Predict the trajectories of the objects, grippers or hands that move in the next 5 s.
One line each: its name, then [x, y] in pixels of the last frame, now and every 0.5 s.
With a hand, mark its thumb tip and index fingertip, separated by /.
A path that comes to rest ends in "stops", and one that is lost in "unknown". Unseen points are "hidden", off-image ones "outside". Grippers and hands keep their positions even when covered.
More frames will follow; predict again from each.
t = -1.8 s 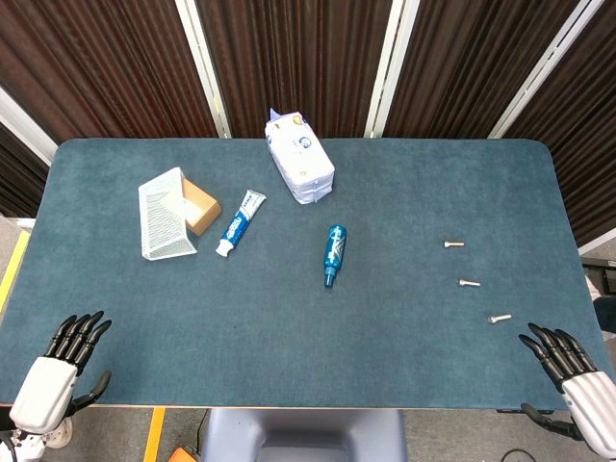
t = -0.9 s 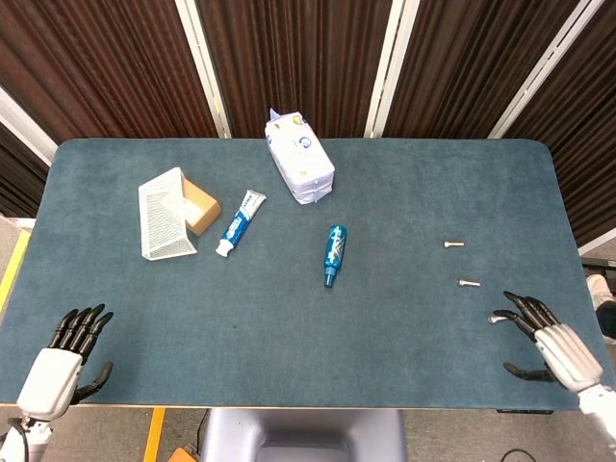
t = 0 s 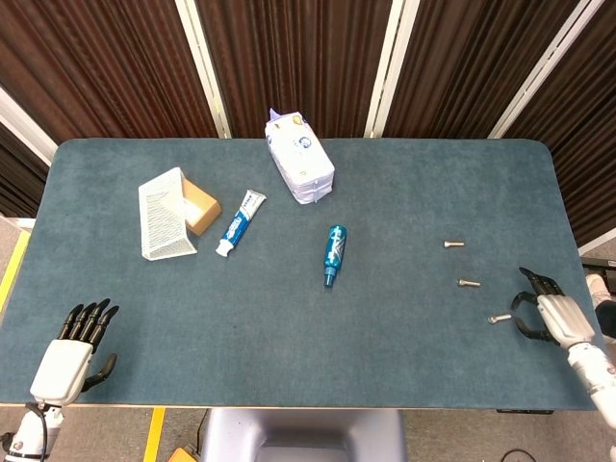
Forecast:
right robot hand: [515, 319]/[512, 308] [512, 320]/[510, 311] [511, 320]/[509, 313] [508, 320]/[506, 313] [507, 320]/[505, 314] [505, 317]/[503, 310] [502, 314]/[500, 307] [500, 317]/[495, 305] [511, 304]/[505, 289] [494, 295]/[490, 282] [482, 289]/[479, 279]

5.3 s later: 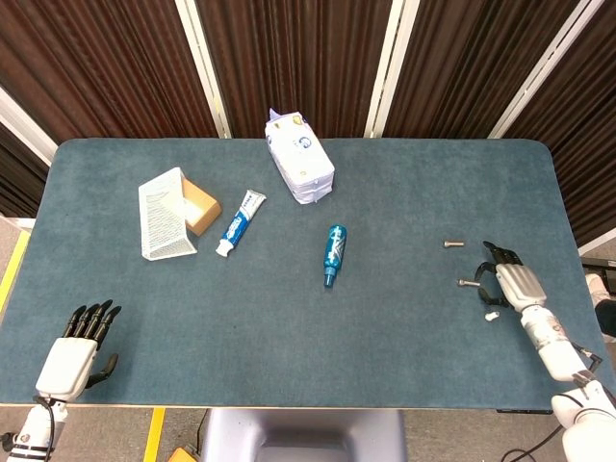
right robot hand: [479, 288]/[476, 280] [477, 288]/[475, 281] [475, 288]/[473, 281] [476, 286]/[474, 279] [473, 282]/[471, 275] [469, 280]/[465, 270] [475, 272]/[471, 259] [473, 254]/[470, 243] [465, 250]/[462, 242] stops

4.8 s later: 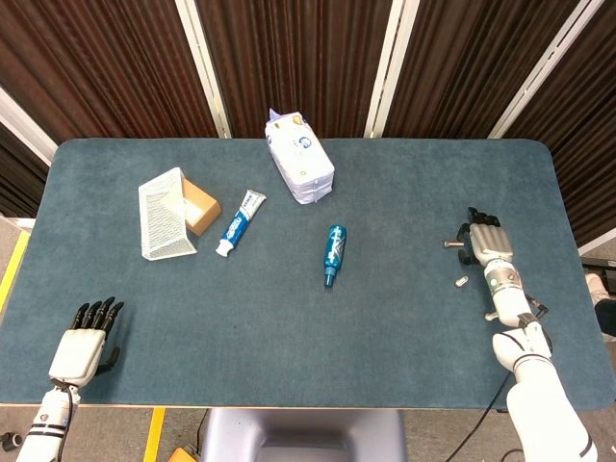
silver bolt: [453, 244] [453, 248] [453, 249] [451, 249] [450, 246] [450, 244] [446, 243] [441, 242] stops
right robot hand: [460, 250]/[459, 242] [462, 252]/[461, 245] [459, 253]/[459, 246] [458, 252]/[458, 246] [458, 249]/[457, 243] [458, 245]/[457, 239] [453, 244]/[451, 237] [447, 242]/[446, 236] [445, 242]/[443, 235] [445, 240]/[442, 228] [458, 273]/[453, 238]

